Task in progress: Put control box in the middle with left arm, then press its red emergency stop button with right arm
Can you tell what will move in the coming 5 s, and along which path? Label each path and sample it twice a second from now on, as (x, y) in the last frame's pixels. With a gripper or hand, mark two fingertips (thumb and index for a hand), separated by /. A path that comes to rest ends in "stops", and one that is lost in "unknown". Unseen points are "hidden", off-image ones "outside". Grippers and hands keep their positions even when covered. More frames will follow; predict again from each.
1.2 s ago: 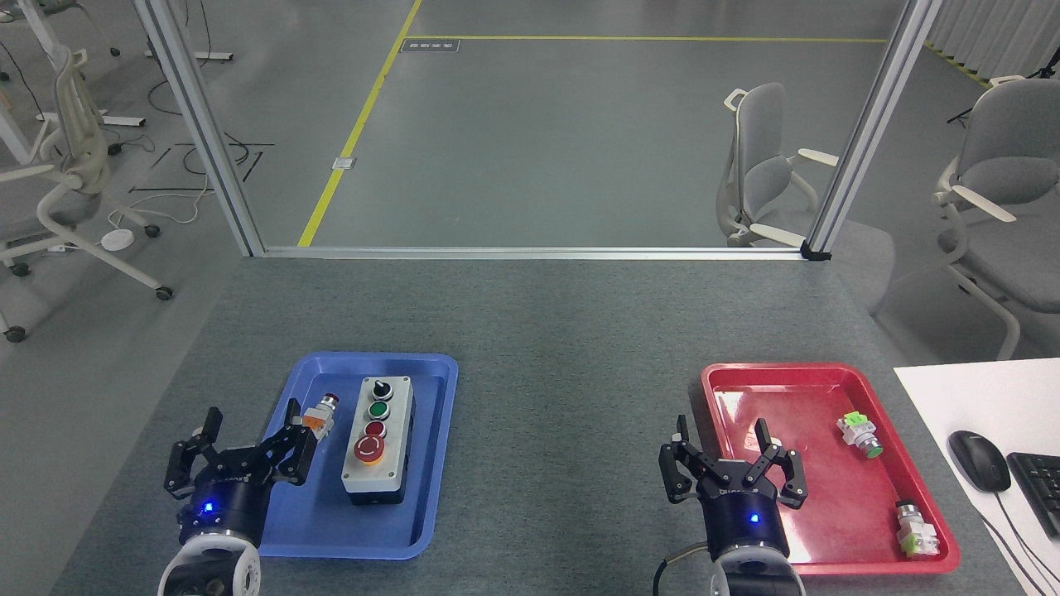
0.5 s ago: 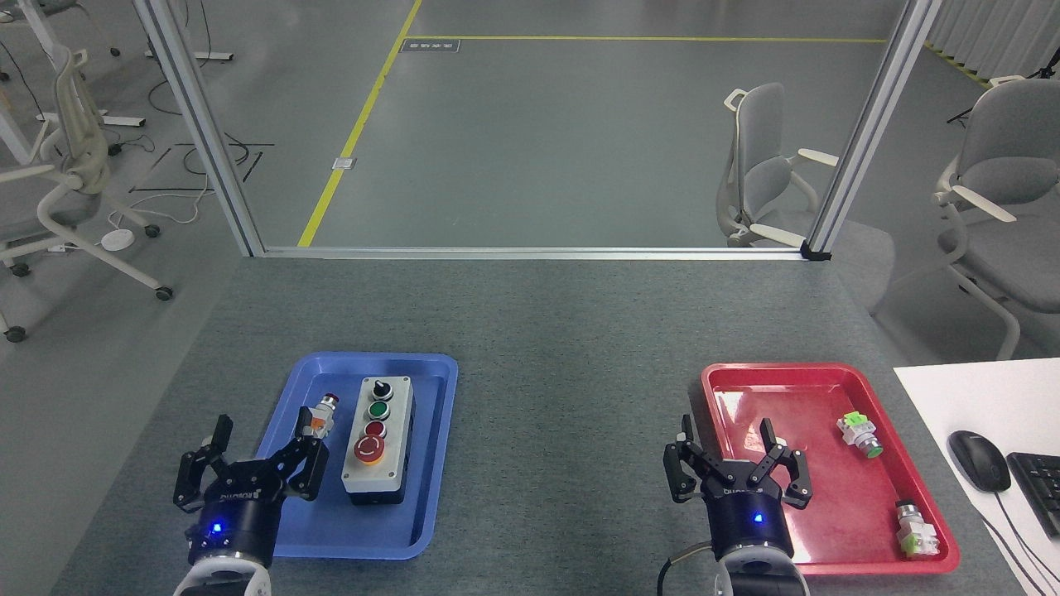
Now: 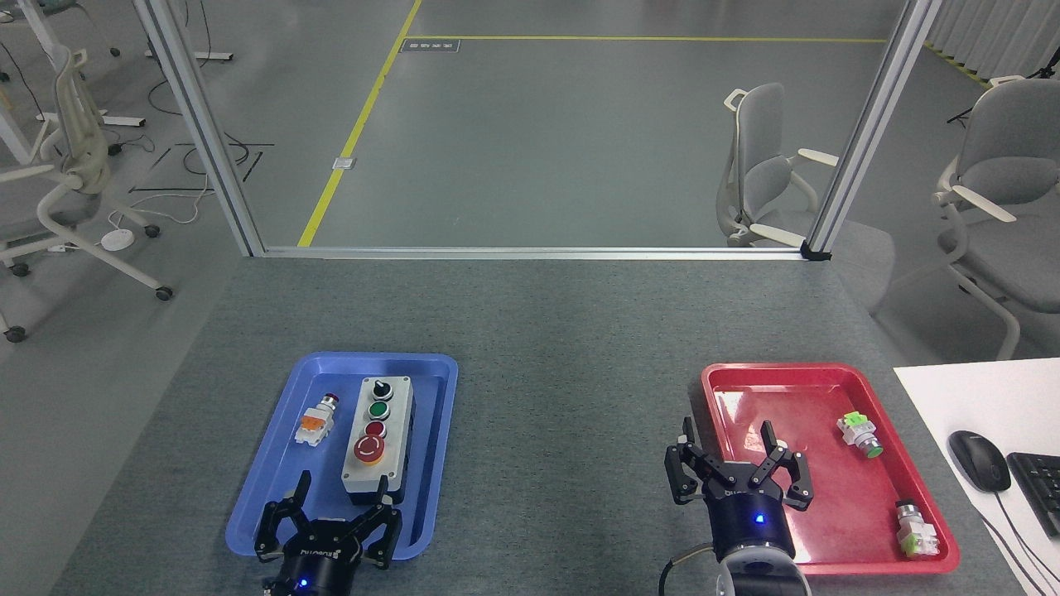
grey control box with buttons: (378, 437) (378, 437) (378, 433) (376, 430) (376, 429) (379, 396) (424, 374) (559, 397) (608, 439) (613, 452) (608, 456)
left robot hand: (396, 512)/(384, 478) (430, 516)/(418, 486) (431, 506)/(418, 479) (407, 492)/(397, 465) (410, 466)/(399, 444) (410, 433)/(399, 409) (451, 417)/(442, 391) (578, 455)/(573, 427) (619, 494)/(610, 476) (622, 505)/(607, 494) (623, 508)/(607, 497)
robot's left gripper: (307, 473)/(378, 475) (351, 489)/(417, 488) (349, 477)/(413, 474) (322, 471)/(386, 466) (330, 452)/(392, 445) (374, 429)/(374, 429) (388, 363)/(388, 363) (566, 409)/(566, 409) (598, 445)/(598, 445) (588, 444)/(620, 467) (567, 441)/(620, 476)

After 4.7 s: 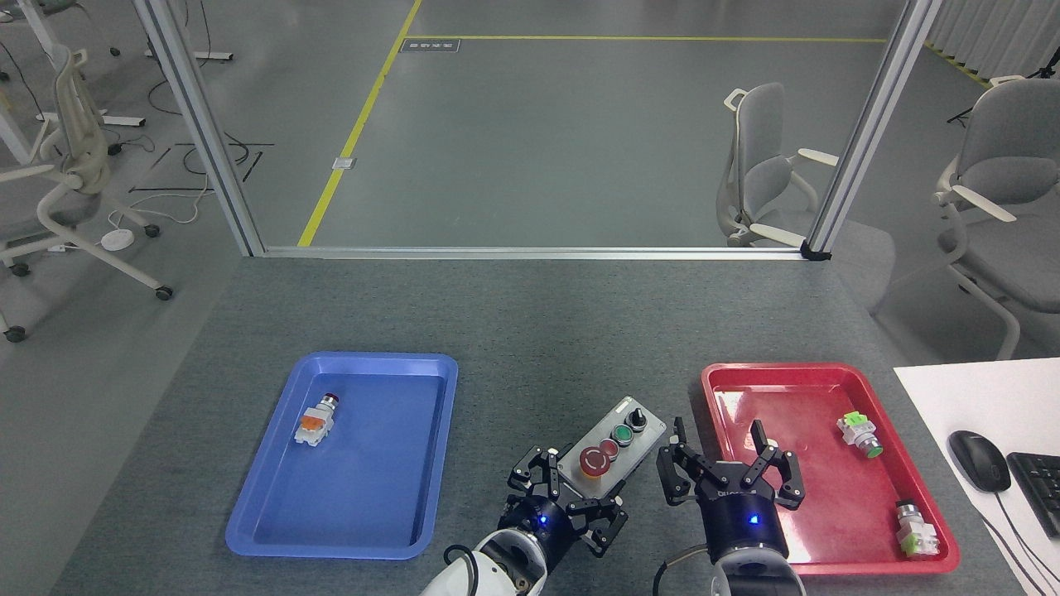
left robot hand: (621, 507)/(606, 495) (620, 508)/(605, 497) (521, 488)/(525, 457) (358, 423)/(355, 386) (298, 403)/(285, 369) (298, 400)/(284, 367) (302, 406)/(290, 373) (332, 431)/(320, 400) (344, 440)/(332, 412) stops
right robot hand: (664, 450)/(677, 419) (667, 452)/(680, 422) (662, 452)/(676, 420) (659, 446)/(670, 416) (649, 448)/(653, 418) (634, 455)/(638, 422) (606, 470)/(610, 436) (586, 478)/(590, 448) (579, 480)/(582, 450) (587, 456)/(591, 426) (634, 440)/(640, 409)
robot's left gripper: (574, 443)/(623, 477) (568, 440)/(623, 476) (482, 439)/(539, 475) (267, 371)/(337, 379) (208, 379)/(277, 369) (208, 377)/(277, 367) (207, 377)/(277, 368) (258, 418)/(322, 407) stops
robot's right gripper: (749, 422)/(679, 420) (752, 424)/(682, 423) (739, 421)/(679, 421) (702, 415)/(671, 417) (661, 417)/(655, 418) (638, 423)/(638, 423) (609, 437)/(609, 437) (581, 455)/(581, 455) (578, 457)/(578, 457) (582, 440)/(582, 440) (690, 407)/(625, 416)

